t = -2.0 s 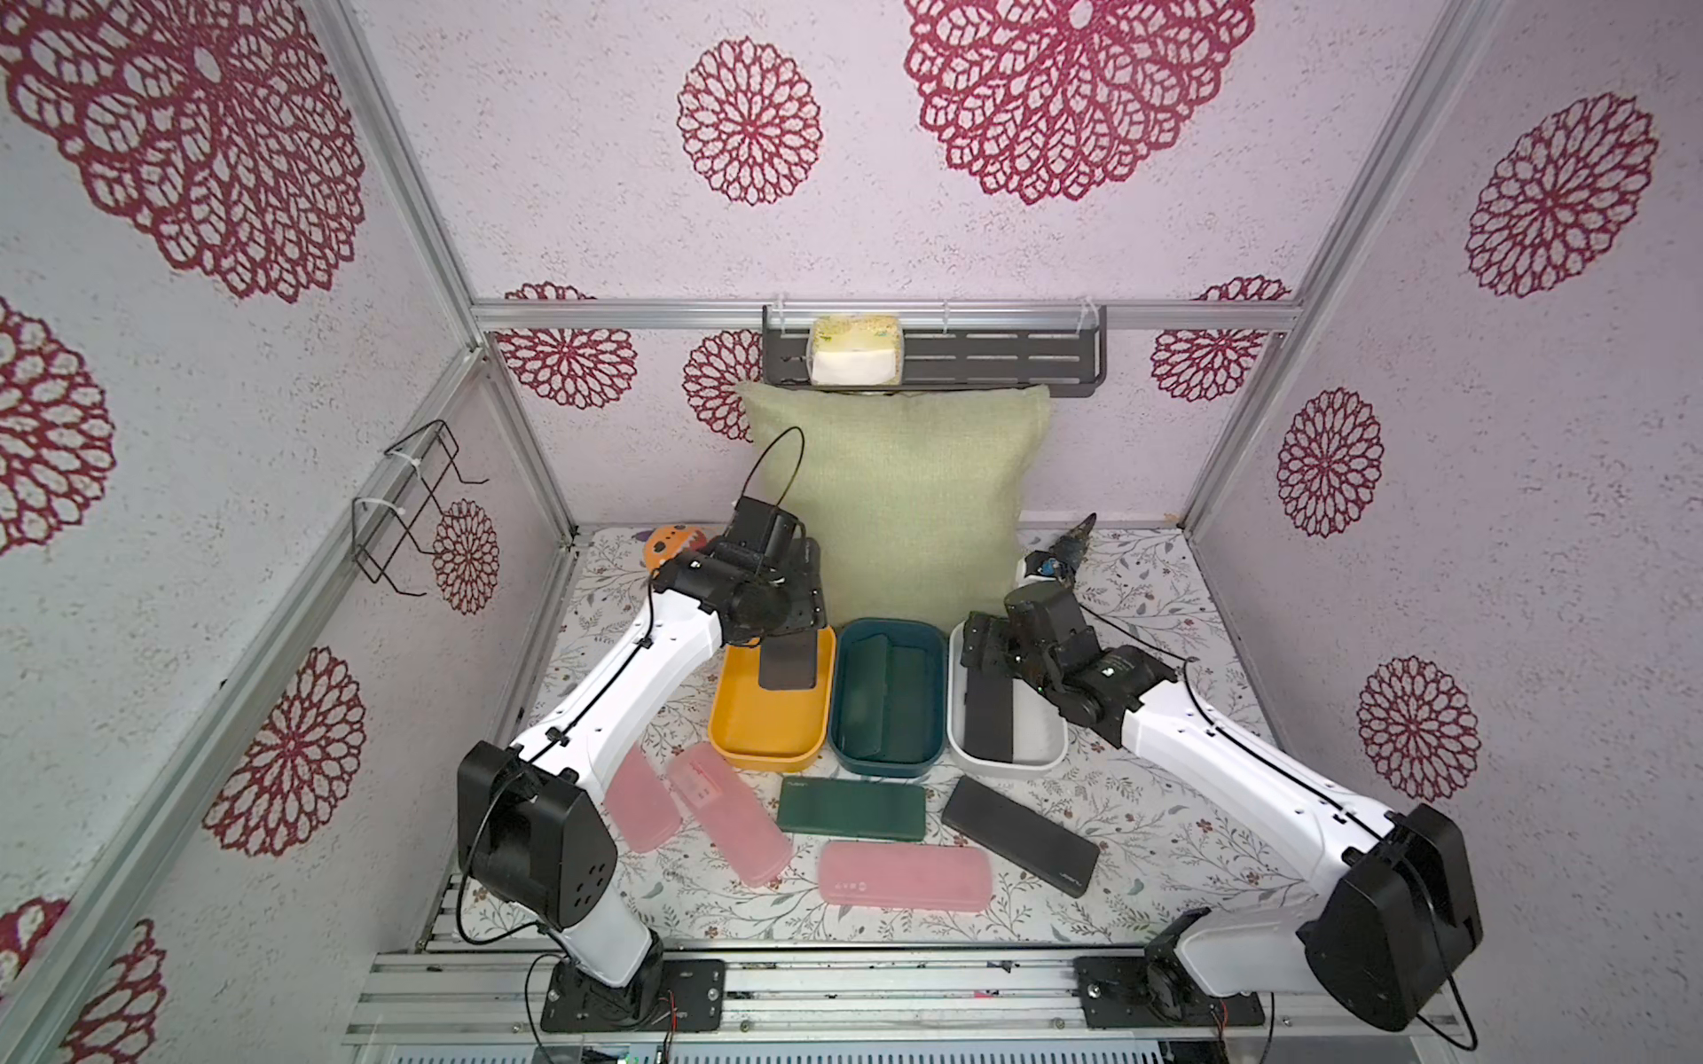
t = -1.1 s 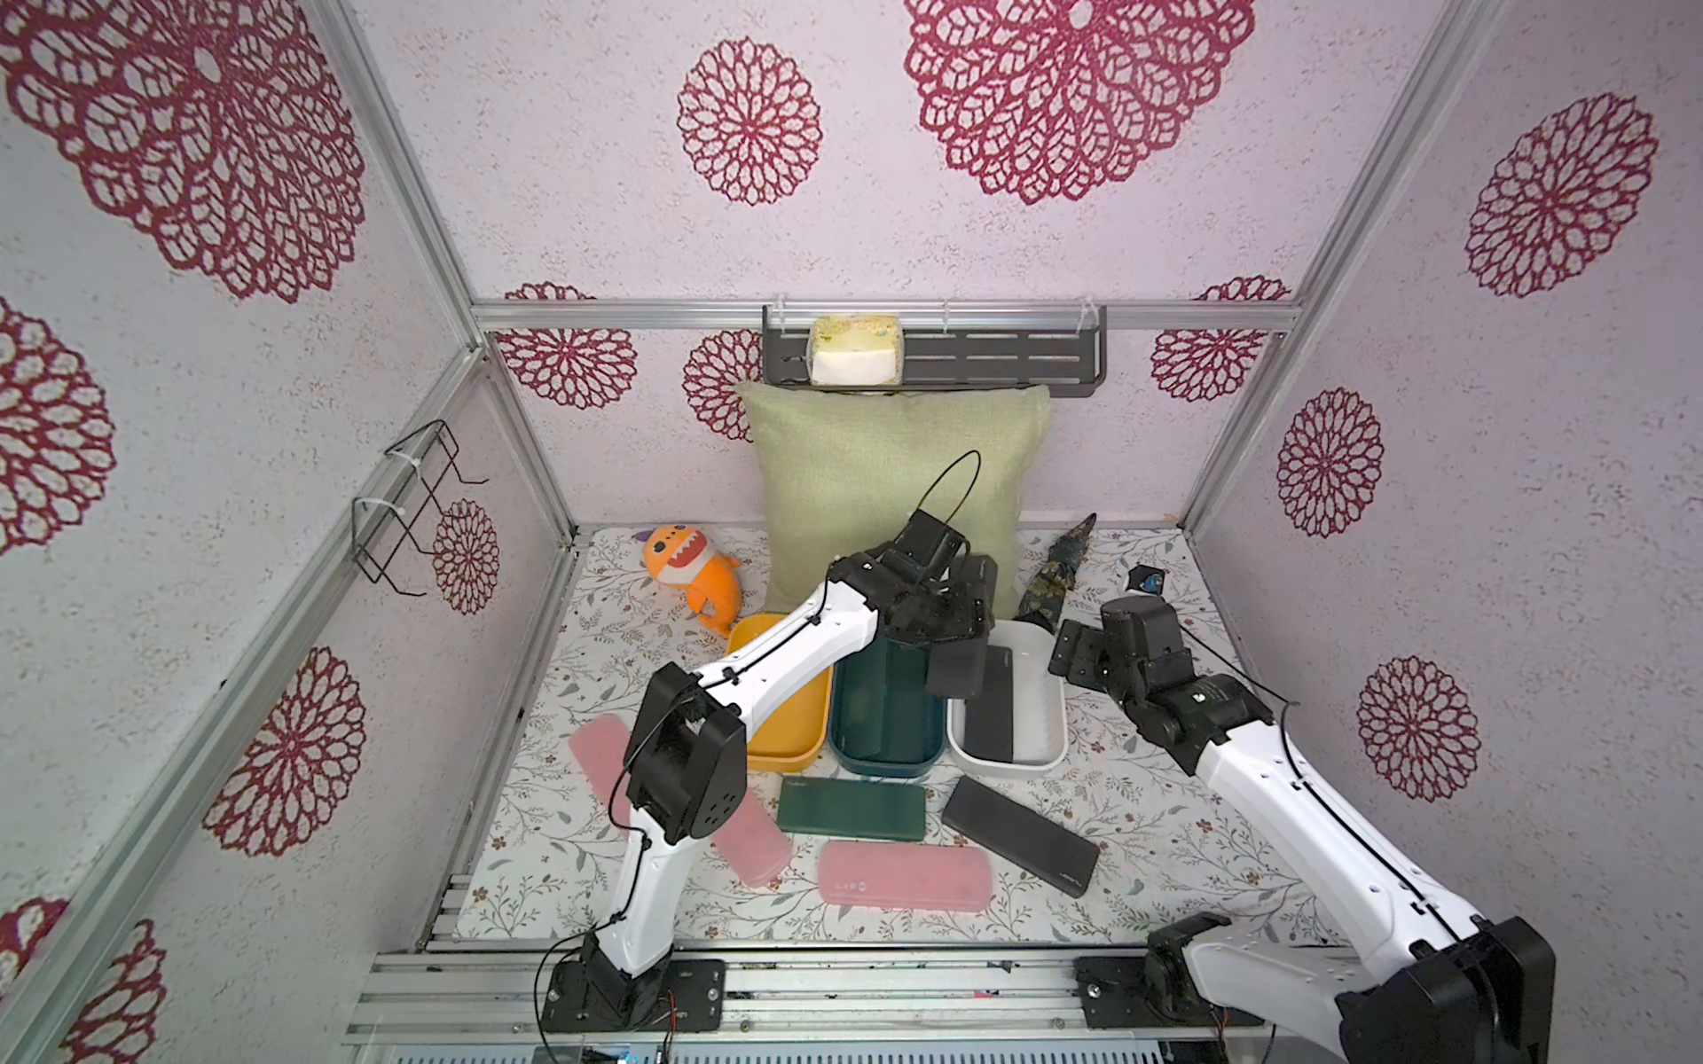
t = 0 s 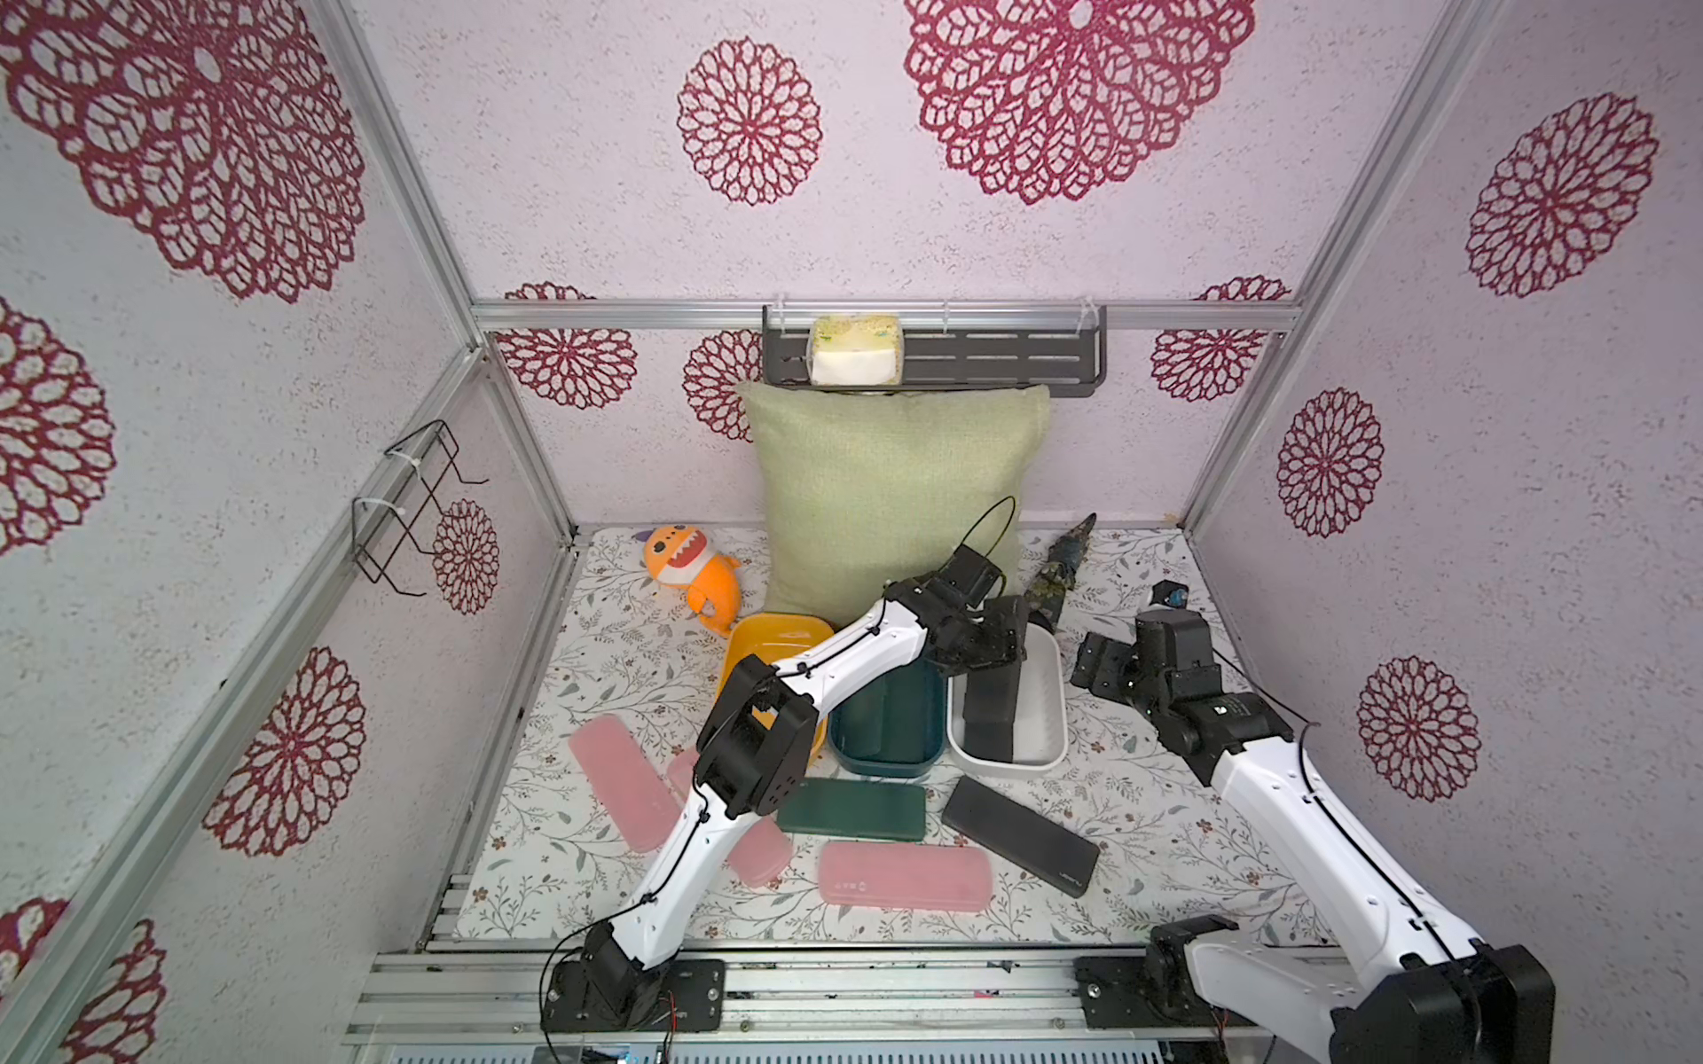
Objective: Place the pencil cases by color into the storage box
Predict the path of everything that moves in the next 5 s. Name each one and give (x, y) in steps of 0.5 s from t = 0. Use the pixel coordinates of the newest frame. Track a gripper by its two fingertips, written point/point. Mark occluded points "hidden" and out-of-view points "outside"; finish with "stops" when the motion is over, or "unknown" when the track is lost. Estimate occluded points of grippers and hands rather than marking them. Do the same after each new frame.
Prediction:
black pencil case: (993, 660) (986, 666) (982, 678) (983, 686) (985, 694) stops
robot's left gripper: (980, 665)/(1025, 656) (968, 667)/(1014, 658) (965, 679)/(1013, 670) (965, 691)/(1013, 681) (967, 698)/(1015, 688) (960, 698)/(1020, 685) (959, 693)/(1020, 680) (946, 670)/(1009, 662) (894, 603)/(965, 601) (786, 595)/(854, 581) (794, 604)/(859, 591)
robot's right gripper: (1083, 647)/(1146, 665) (1087, 651)/(1150, 670) (1086, 650)/(1147, 669) (1086, 652)/(1148, 671) (1090, 653)/(1152, 671) (1095, 655)/(1158, 674) (1097, 656)/(1160, 675) (1093, 656)/(1156, 673) (1054, 672)/(1117, 666) (1020, 785)/(1057, 727) (1031, 846)/(1053, 779)

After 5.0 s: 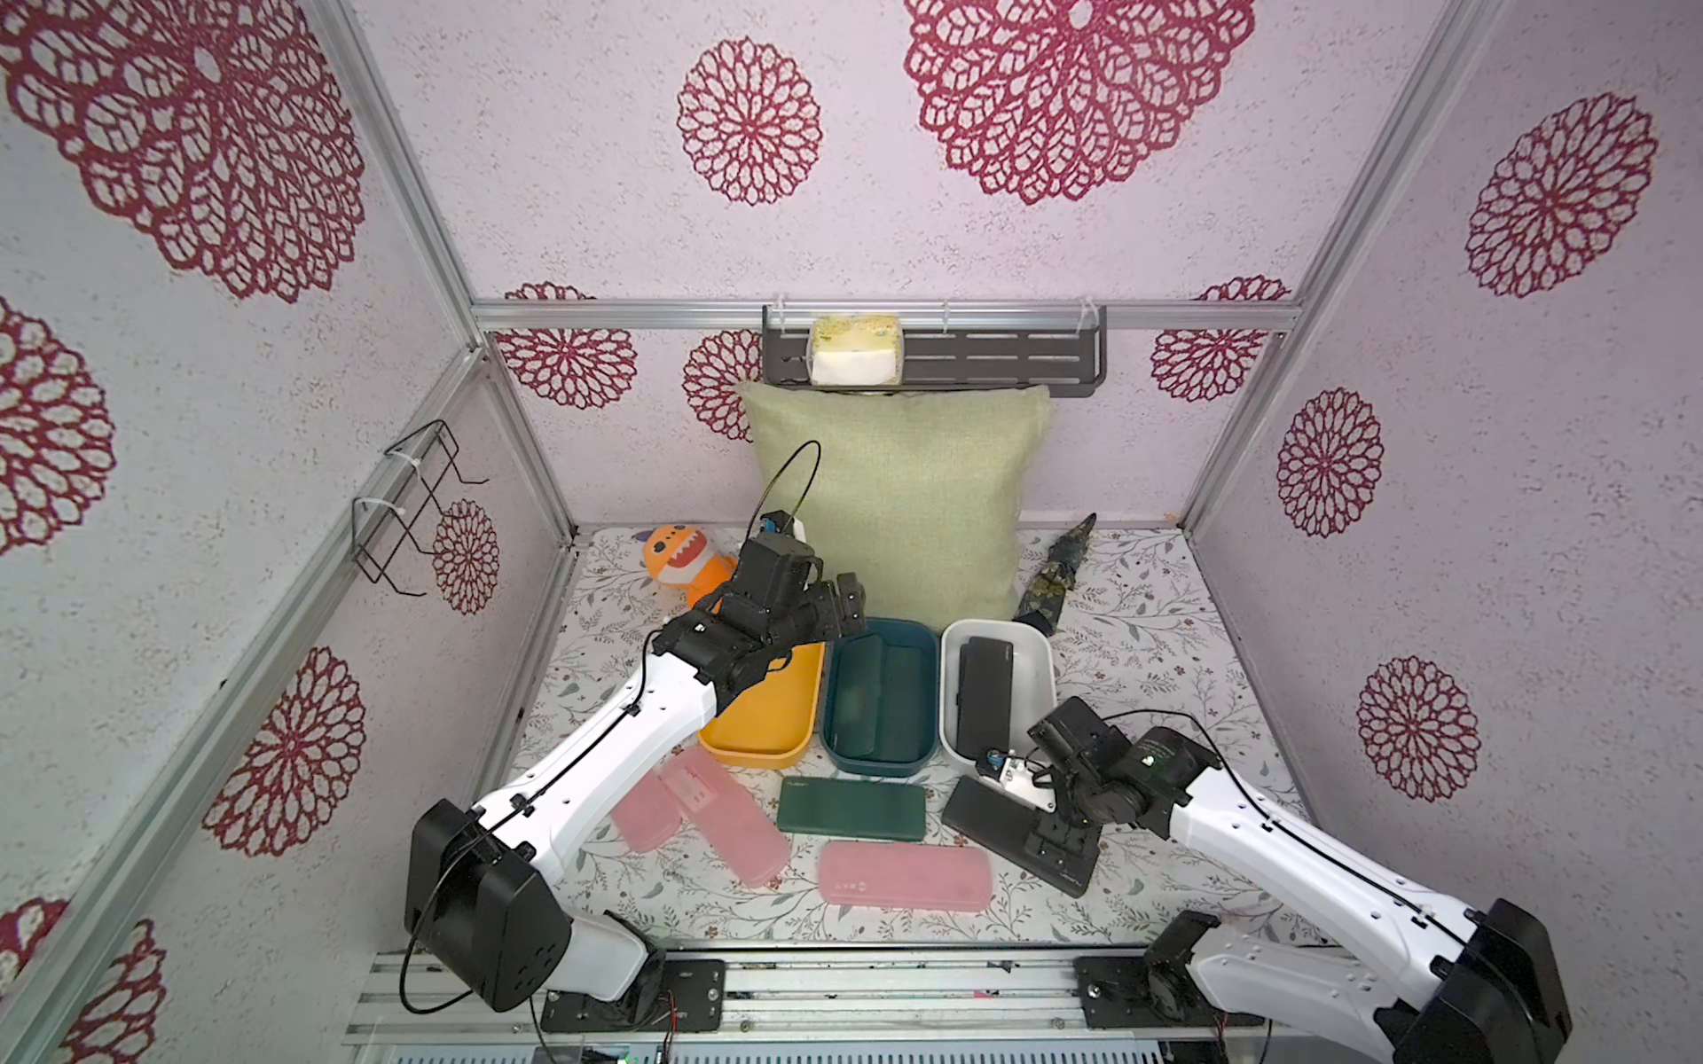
black pencil case: (1019, 835) (1019, 835) (1019, 838) (1018, 841) (1017, 843) (1018, 835) (1014, 822) (993, 747) (999, 679) (1007, 675) (1014, 683)
robot's left gripper: (794, 604)/(859, 591) (795, 611)/(859, 598) (789, 613)/(853, 600) (784, 616)/(846, 601) (781, 615)/(843, 600) (783, 615)/(844, 600) (778, 618)/(841, 604) (774, 622)/(837, 610) stops
robot's right gripper: (1031, 846)/(1053, 779) (1029, 866)/(1046, 798) (1026, 869)/(1042, 801) (1021, 879)/(1036, 812) (1021, 872)/(1033, 822) (1029, 866)/(1041, 816) (1021, 848)/(1033, 797) (992, 774)/(1018, 727) (982, 707)/(1024, 683) (985, 697)/(1029, 687) (996, 701)/(1041, 695)

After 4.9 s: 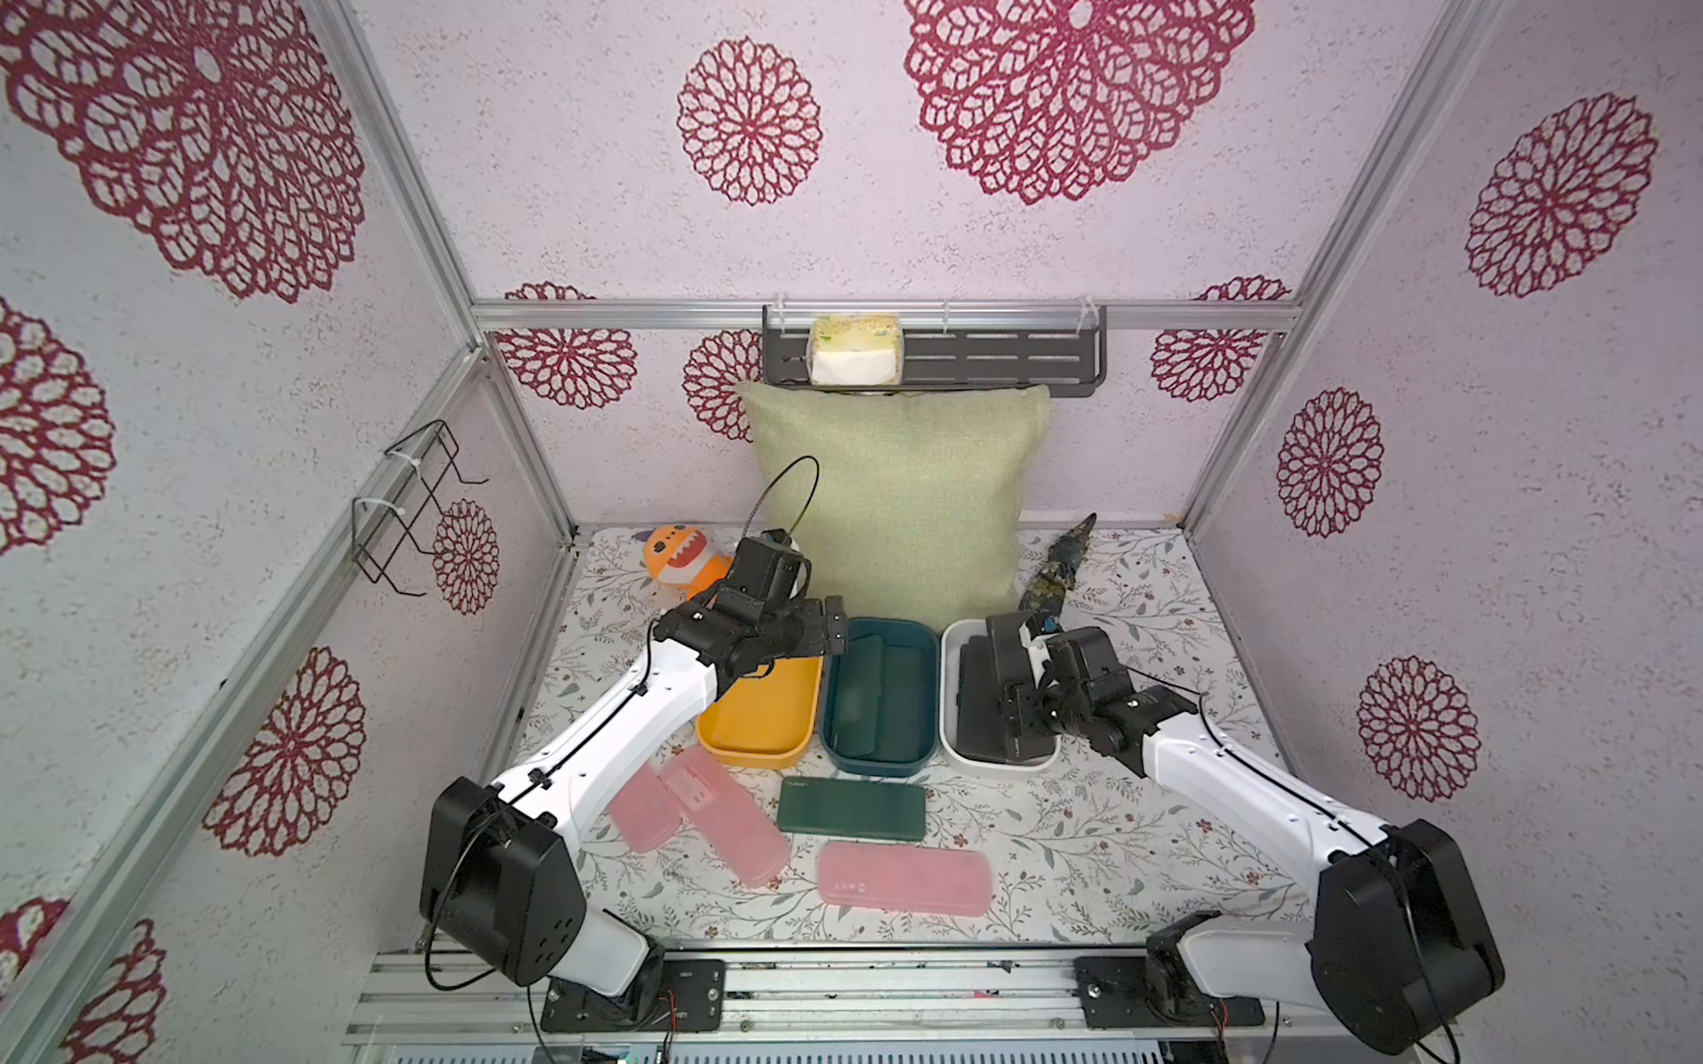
robot's left gripper: (778, 627)/(843, 620) (783, 628)/(846, 621) (785, 626)/(849, 620) (786, 628)/(850, 622) (788, 630)/(851, 624) (781, 632)/(845, 626) (745, 692)/(809, 668) (670, 738)/(726, 692) (614, 765)/(662, 709) (608, 792)/(658, 740) (605, 799)/(657, 751)
robot's right gripper: (996, 701)/(1041, 695) (995, 704)/(1039, 700) (998, 705)/(1042, 703) (995, 704)/(1045, 702) (995, 698)/(1048, 696) (989, 683)/(1040, 680) (957, 667)/(1000, 651) (943, 674)/(980, 648) stops

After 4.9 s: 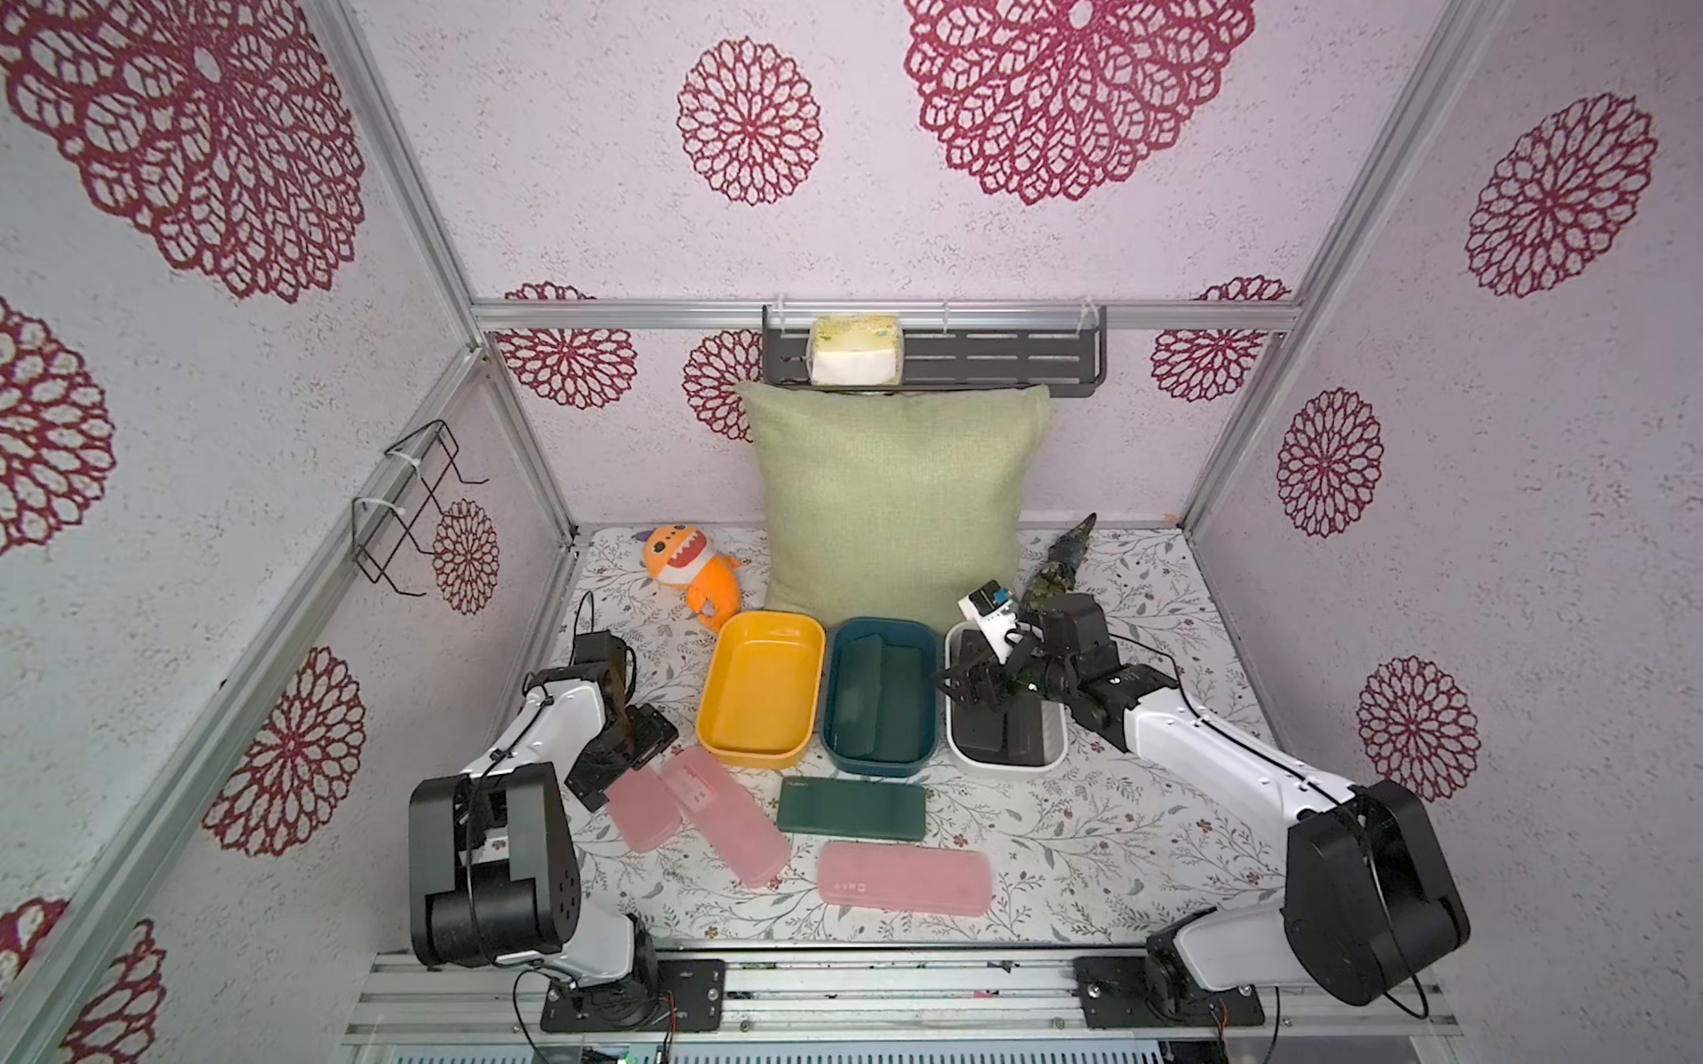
pink pencil case: (625, 782) (623, 782) (621, 782) (624, 782) (629, 778) (615, 769) (602, 717) (667, 650) (758, 614) (769, 633) (772, 668)
robot's left gripper: (606, 799)/(658, 750) (604, 799)/(656, 751) (603, 800)/(649, 758) (609, 804)/(659, 756) (611, 803)/(657, 758) (600, 808)/(644, 767) (557, 739)/(606, 695) (639, 654)/(696, 633) (731, 622)/(783, 615) (744, 642)/(794, 635) (746, 677)/(796, 669)

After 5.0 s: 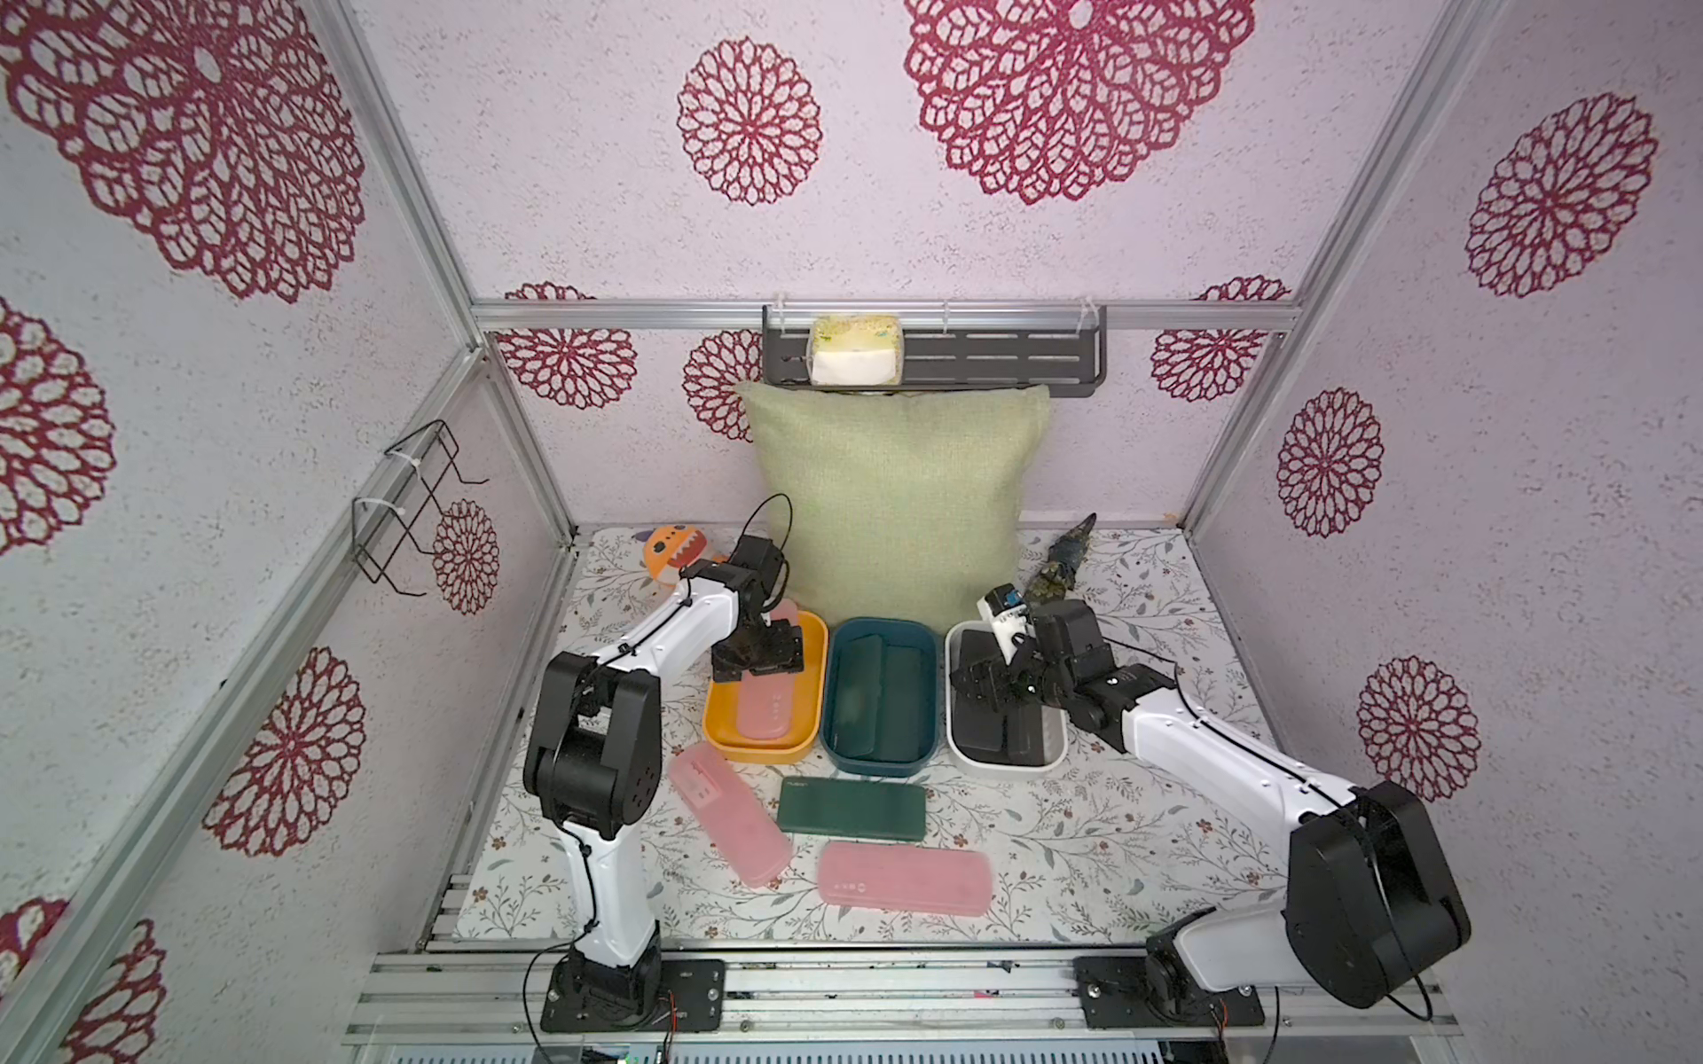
robot's left gripper: (746, 677)/(796, 669) (751, 696)/(800, 688) (757, 702)/(806, 696) (756, 699)/(807, 693) (746, 694)/(806, 689) (745, 654)/(807, 648) (740, 634)/(805, 626) stops
robot's right gripper: (953, 676)/(998, 659) (953, 676)/(998, 659) (953, 676)/(998, 659) (953, 676)/(998, 659) (952, 677)/(998, 659) (936, 699)/(974, 663) (922, 814)/(930, 744) (936, 903)/(934, 829) (930, 914)/(936, 842) stops

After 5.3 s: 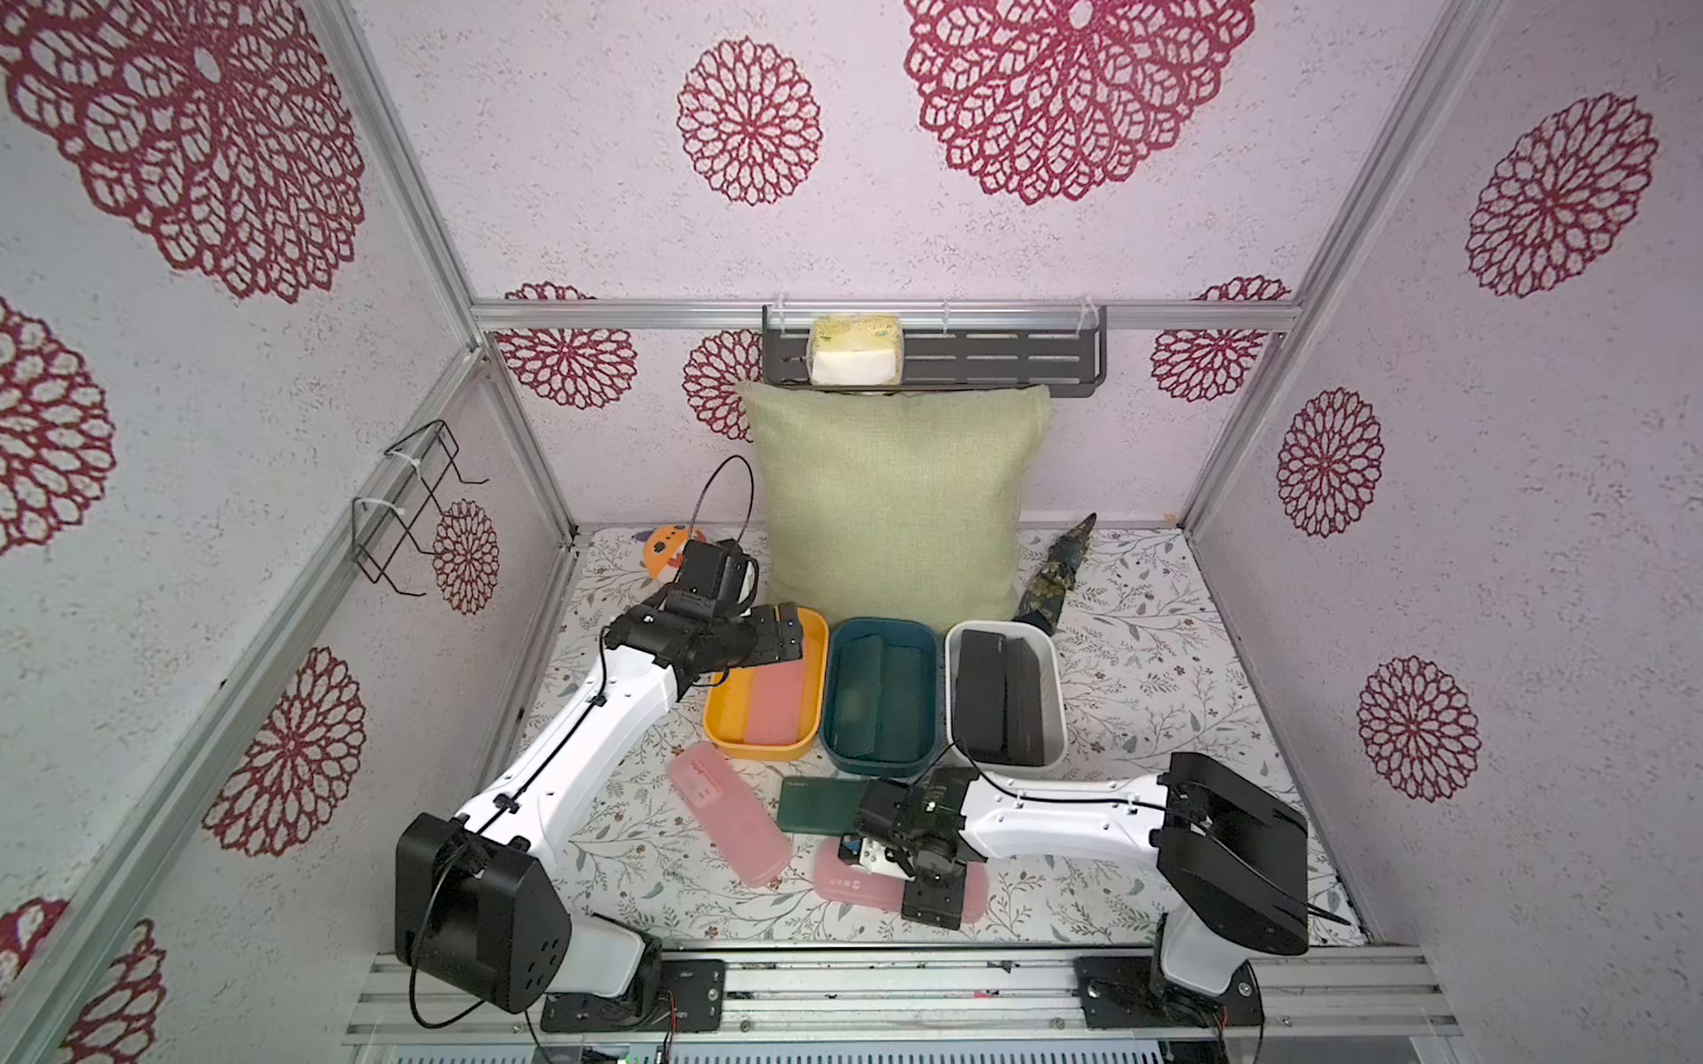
pink pencil case: (899, 878) (905, 880) (897, 867) (833, 782) (786, 696) (764, 653) stops
robot's left gripper: (735, 643)/(799, 631) (733, 644)/(797, 631) (722, 641)/(787, 627) (656, 663)/(719, 631) (626, 683)/(685, 641) (615, 684)/(672, 639) (628, 692)/(682, 647) (638, 695)/(691, 650) stops
robot's right gripper: (927, 919)/(934, 861) (932, 921)/(938, 863) (926, 907)/(931, 846) (851, 819)/(872, 763) (794, 752)/(829, 712) (746, 696)/(788, 676) (738, 687)/(781, 679) stops

